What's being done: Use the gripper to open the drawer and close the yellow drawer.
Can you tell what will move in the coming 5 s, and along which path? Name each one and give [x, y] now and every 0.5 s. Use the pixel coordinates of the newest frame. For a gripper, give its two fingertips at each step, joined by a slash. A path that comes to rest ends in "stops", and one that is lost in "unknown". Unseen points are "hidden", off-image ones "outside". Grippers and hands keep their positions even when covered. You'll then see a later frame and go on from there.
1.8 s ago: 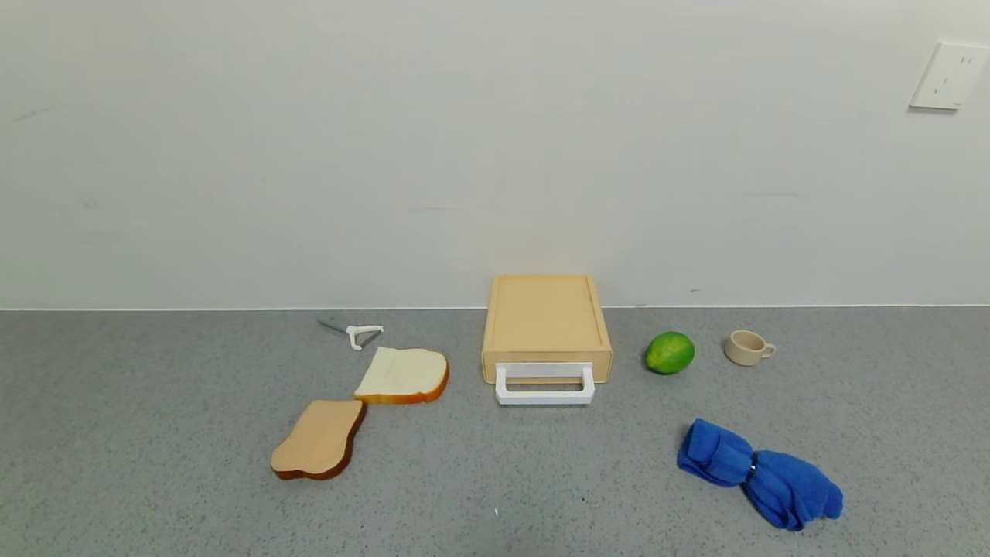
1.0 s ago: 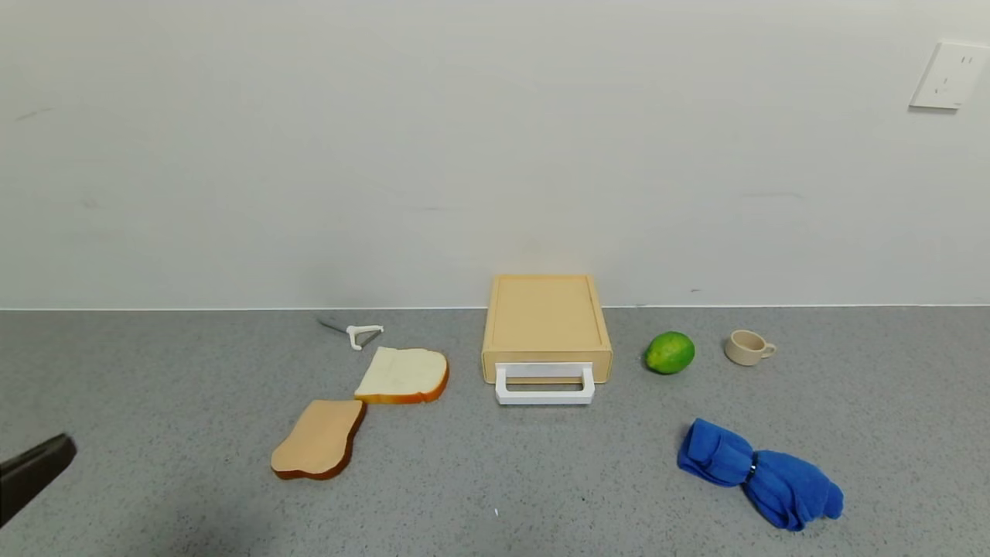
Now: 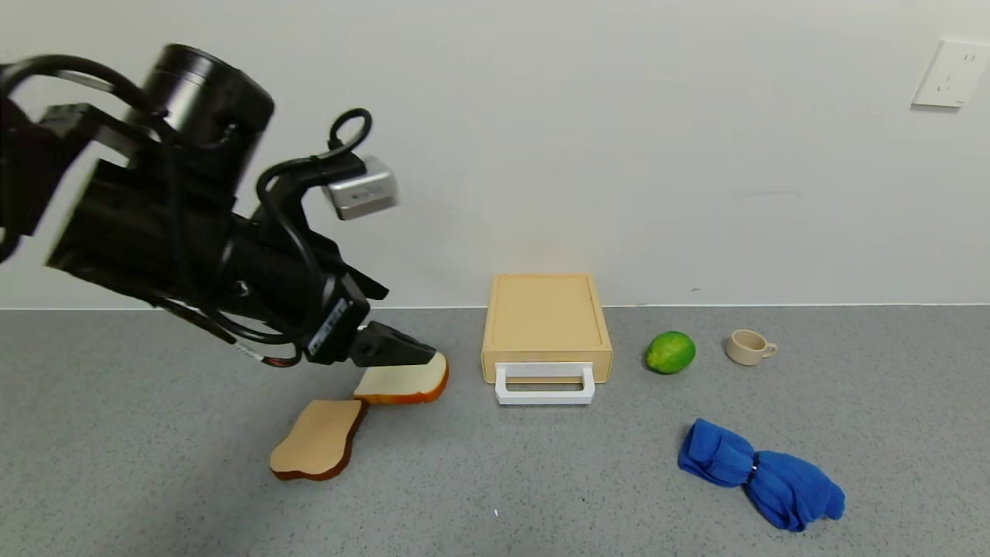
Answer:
yellow drawer with white handle: [546, 333] [546, 333] [546, 333] [546, 333] [546, 333] [546, 333] [546, 333] [546, 333] [547, 342] [548, 354] [549, 369]
robot's left gripper: [372, 292]/[420, 349] [466, 327]/[506, 380] [517, 358]/[556, 410] [533, 376]/[570, 426] [544, 376]/[579, 423] [544, 384]/[579, 431] [547, 391]/[581, 438] [552, 399]/[584, 449] [550, 413]/[582, 465] [550, 436]/[583, 493] [552, 459]/[588, 521]

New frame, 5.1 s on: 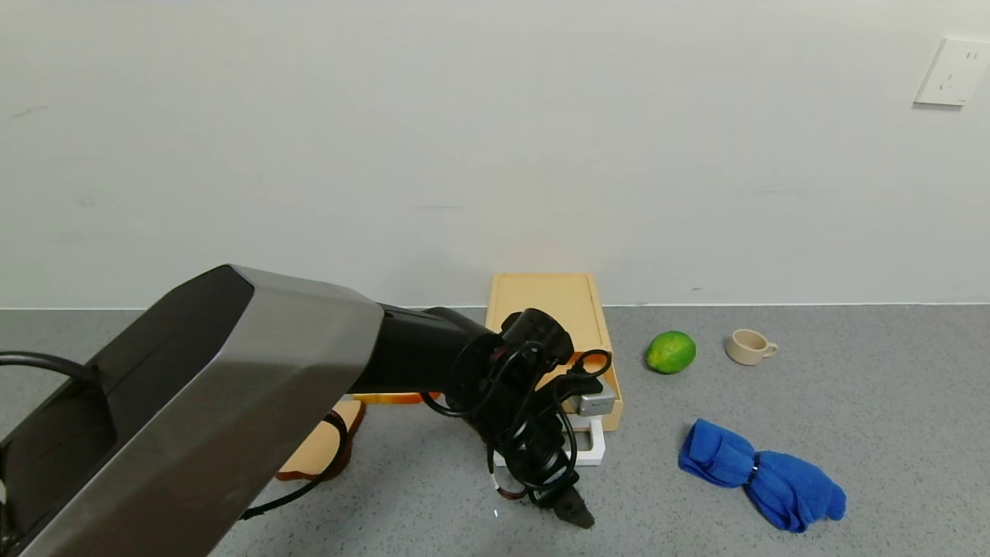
yellow drawer with white handle: [549, 373] [549, 386] [549, 398] [549, 412] stops
robot's left gripper: [552, 465]/[588, 529] [550, 488]/[590, 555] [549, 506]/outside [548, 520]/outside [551, 507]/outside [525, 465]/[595, 527] [453, 436]/[537, 474] [378, 403]/[464, 419] [356, 391]/[442, 398] [372, 405]/[462, 404] [419, 445]/[512, 447]

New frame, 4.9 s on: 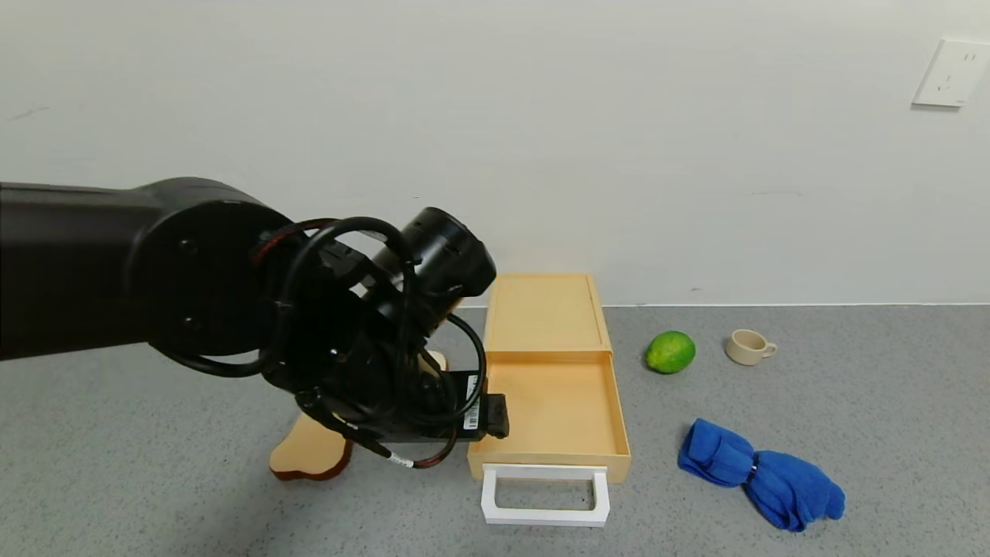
yellow drawer with white handle: [549, 415] [549, 415] [549, 415] [549, 415] [549, 412] [548, 408] [549, 398] [548, 385] [548, 373] [548, 361] [548, 350]
robot's left gripper: [407, 435]/[501, 435] [455, 467]/[550, 472] [490, 484]/[579, 493] [500, 493]/[586, 501] [506, 481]/[588, 486] [509, 465]/[587, 468] [514, 452]/[591, 453] [515, 439]/[589, 437] [517, 425]/[589, 423] [515, 409]/[584, 408] [517, 391]/[583, 389]

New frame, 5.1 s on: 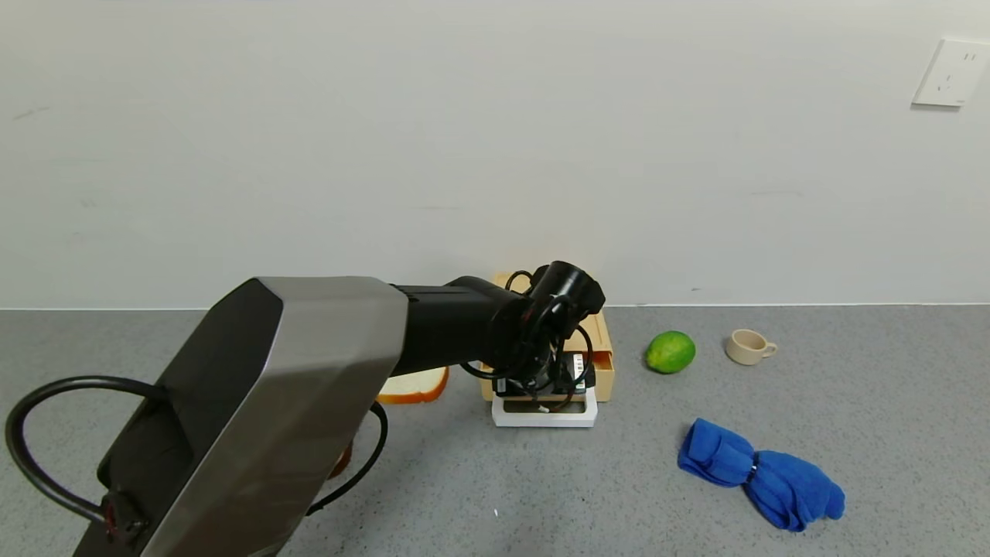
robot's left gripper: [517, 389]/[583, 387] [518, 375]/[582, 374] [518, 367]/[581, 366] [517, 364]/[580, 362] [510, 371]/[576, 372] [476, 334]/[553, 334] [363, 313]/[456, 310] [180, 361]/[287, 366] outside/[32, 522] outside outside

